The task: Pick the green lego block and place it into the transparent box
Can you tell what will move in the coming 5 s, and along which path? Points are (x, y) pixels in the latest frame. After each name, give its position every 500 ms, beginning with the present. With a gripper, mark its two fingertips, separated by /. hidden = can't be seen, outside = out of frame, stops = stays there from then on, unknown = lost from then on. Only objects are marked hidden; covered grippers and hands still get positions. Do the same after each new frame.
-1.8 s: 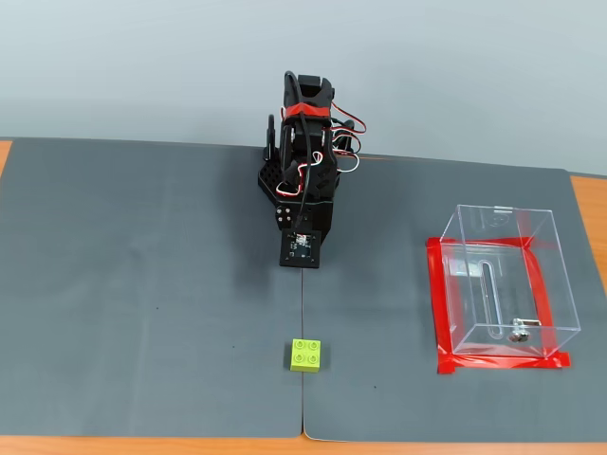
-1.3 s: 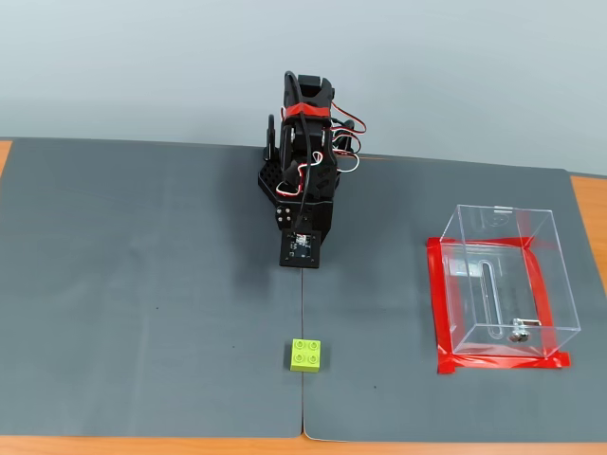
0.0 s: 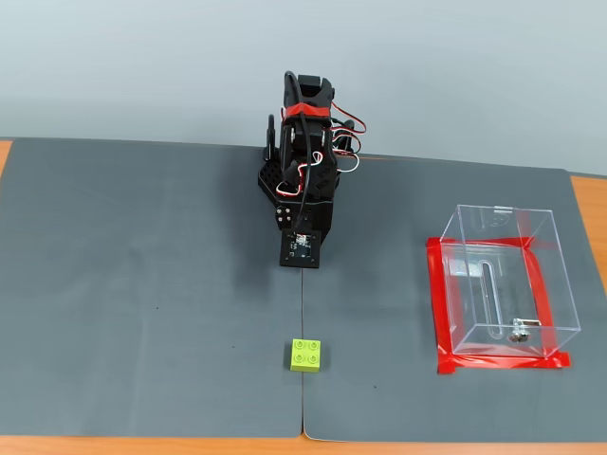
gripper: (301, 267)/(301, 267) (301, 267)/(301, 267) (301, 267)/(301, 267) (303, 265)/(303, 265) (303, 293)/(303, 293) (319, 322)/(319, 322) (324, 328)/(280, 329) (321, 343)/(275, 343) (320, 355)/(275, 355) (328, 363)/(283, 364) (329, 356)/(285, 359)

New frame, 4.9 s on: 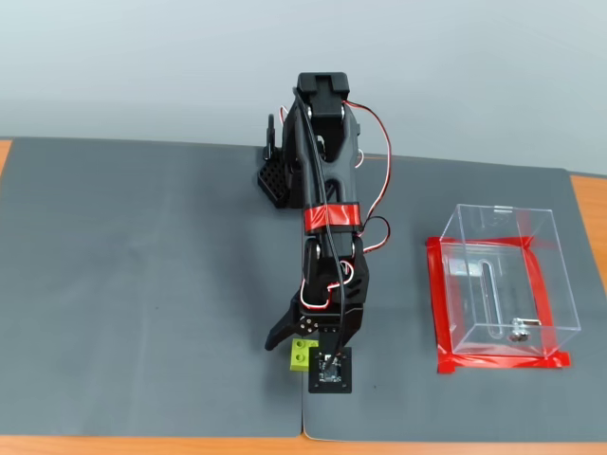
green lego block: (305, 355) (305, 355) (306, 354) (306, 352) (307, 350) (321, 342) (392, 310) (456, 282) (497, 268) (538, 253) (537, 255)
gripper: (329, 357)/(285, 359) (329, 356)/(285, 358) (328, 356)/(283, 358) (328, 357)/(311, 358) (327, 351)/(310, 352) (317, 346)/(297, 345) (363, 316)/(342, 318) (477, 270)/(462, 280) (513, 240)/(503, 252) (542, 244)/(535, 257) (540, 246)/(533, 259)

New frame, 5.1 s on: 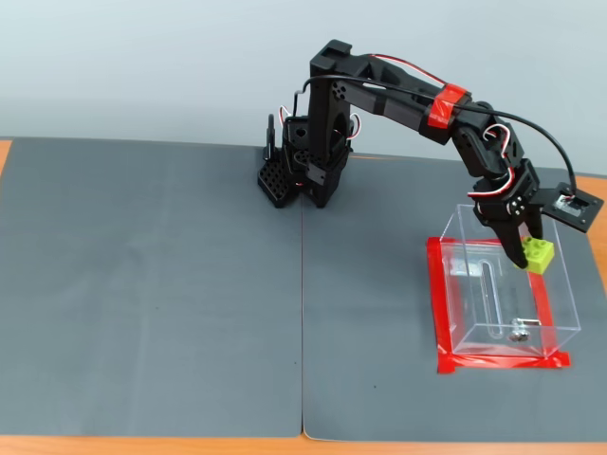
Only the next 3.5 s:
green lego block: (537, 255) (522, 303) stops
gripper: (539, 247)/(531, 261) (544, 237)/(534, 253) (453, 242)/(453, 242) (333, 242)/(333, 242) (317, 274)/(317, 274) (305, 288)/(305, 288) (306, 274)/(306, 274) (305, 270)/(305, 270)

